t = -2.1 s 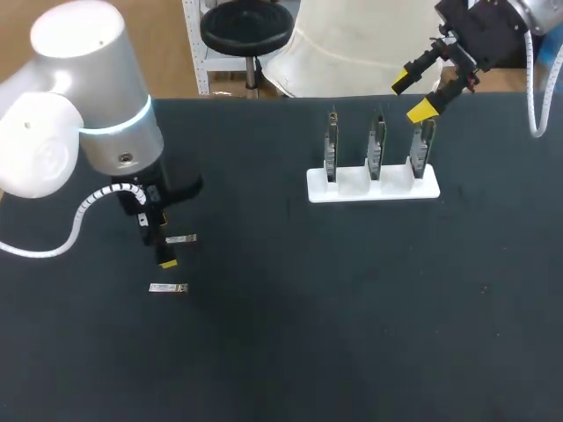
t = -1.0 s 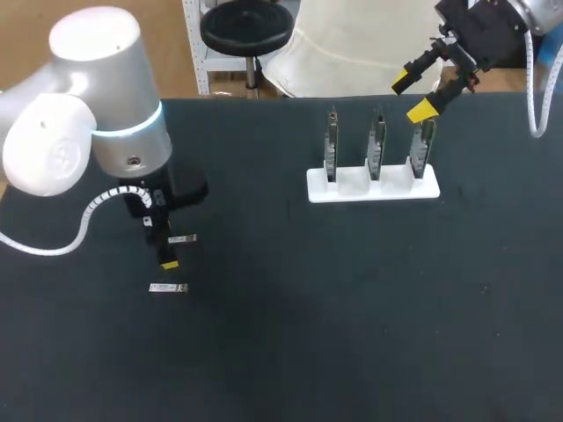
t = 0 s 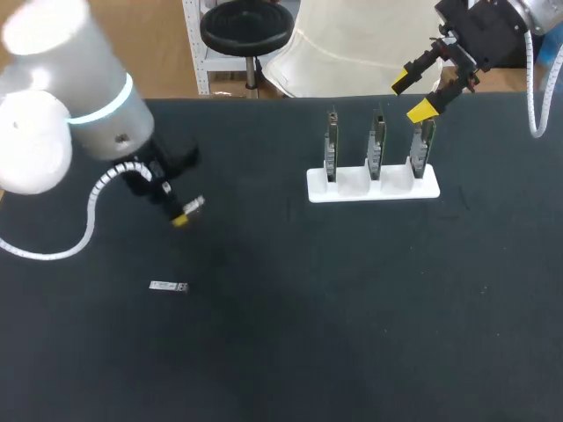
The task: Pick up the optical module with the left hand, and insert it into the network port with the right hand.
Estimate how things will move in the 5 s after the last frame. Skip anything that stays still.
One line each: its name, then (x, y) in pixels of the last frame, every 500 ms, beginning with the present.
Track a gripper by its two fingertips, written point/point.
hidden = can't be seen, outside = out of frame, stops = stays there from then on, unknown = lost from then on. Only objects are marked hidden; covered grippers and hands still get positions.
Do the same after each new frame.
silver optical module: (190, 207) (209, 131) (262, 63) (304, 40) (338, 32) (362, 46) (373, 62) (377, 72) (382, 78) (381, 83) (382, 83)
robot's left gripper: (178, 216)/(181, 221) (203, 141)/(206, 145) (259, 73)/(262, 78) (302, 52)/(304, 57) (337, 46)/(339, 51) (363, 60)/(364, 64) (373, 77)/(375, 81) (377, 86)/(378, 90) (382, 91)/(384, 95) (380, 96)/(382, 100) (381, 97)/(382, 101)

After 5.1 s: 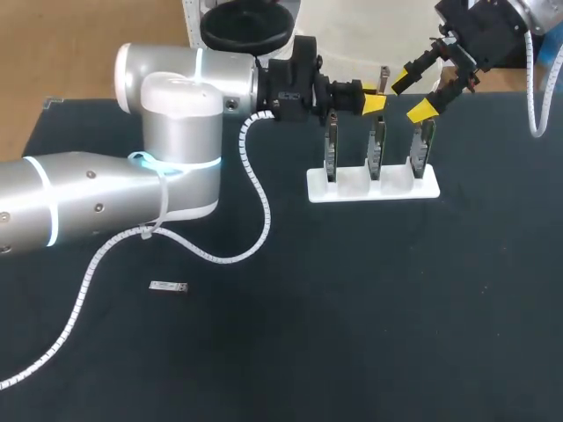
robot's right gripper: (410, 117)/(394, 91) (410, 117)/(394, 91) (409, 107)/(394, 80) (405, 89)/(392, 60) (394, 89)/(379, 60) (387, 86)/(371, 57) (390, 91)/(376, 63) (391, 92)/(380, 62) (388, 92)/(378, 61) (386, 86)/(378, 63) (382, 76)/(380, 71)

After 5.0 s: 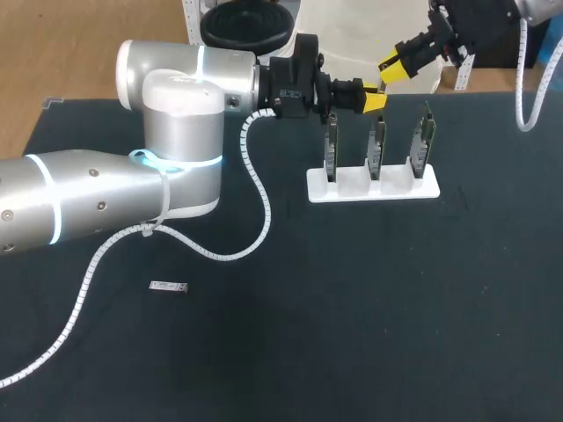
silver optical module: (383, 83) (383, 83) (383, 83) (384, 83) (384, 83) (384, 83) (384, 83) (384, 83) (383, 87) (382, 90) (381, 94)
robot's left gripper: (382, 95)/(384, 99) (381, 90)/(385, 105) (377, 78)/(386, 108) (373, 75)/(382, 109) (360, 82)/(369, 115) (364, 90)/(372, 121) (362, 93)/(370, 125) (363, 99)/(371, 130) stops
robot's right gripper: (382, 76)/(380, 71) (382, 76)/(380, 71) (383, 76)/(381, 72) (383, 77)/(382, 72) (383, 76)/(382, 71) (385, 76)/(383, 71) (383, 75)/(382, 70) (384, 76)/(382, 71) (386, 78)/(384, 73) (378, 83)/(377, 78) (379, 90)/(378, 85)

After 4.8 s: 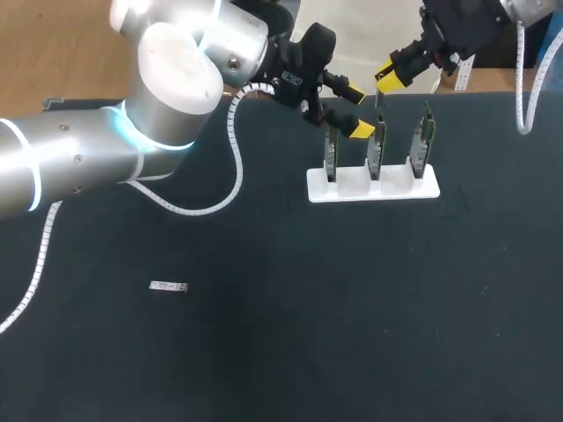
silver optical module: (381, 92) (381, 96) (382, 98) (382, 98) (383, 98) (383, 98) (383, 100) stops
robot's right gripper: (379, 85)/(377, 80) (379, 92)/(378, 87) (381, 91)/(380, 85) (382, 95)/(381, 90) stops

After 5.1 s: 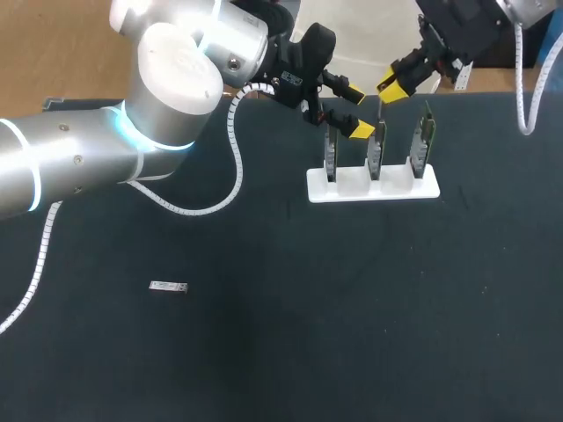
silver optical module: (382, 104) (381, 105) (381, 108) (381, 109) (381, 109) (381, 109) (381, 110) (380, 115) (379, 121) stops
robot's right gripper: (382, 97)/(380, 92) (381, 99)/(379, 94) (384, 105)/(378, 88) (397, 110)/(384, 79) (394, 94)/(386, 74) (384, 83)/(384, 83) (379, 90)/(379, 90) (376, 95)/(376, 95) (376, 102)/(376, 102) (377, 106)/(377, 106) (377, 110)/(377, 110)

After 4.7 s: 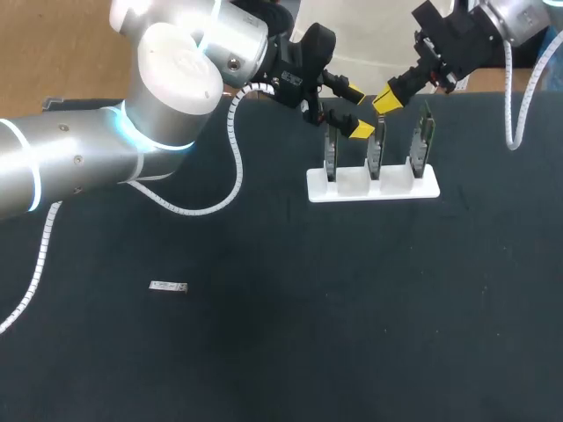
robot's left gripper: (362, 100)/(370, 131) (362, 100)/(370, 131) (362, 100)/(370, 131) (362, 100)/(370, 131) (362, 100)/(370, 131) (362, 100)/(370, 131) (362, 100)/(370, 131) (362, 100)/(370, 131) (363, 83)/(370, 115) (338, 38)/(346, 78) (252, 72)/(261, 115)
robot's right gripper: (377, 108)/(377, 108) (377, 109)/(377, 109) (387, 94)/(387, 94) (429, 92)/(429, 92) (448, 98)/(448, 98) (451, 99)/(450, 99) (450, 100)/(447, 96) (457, 113)/(441, 87) stops

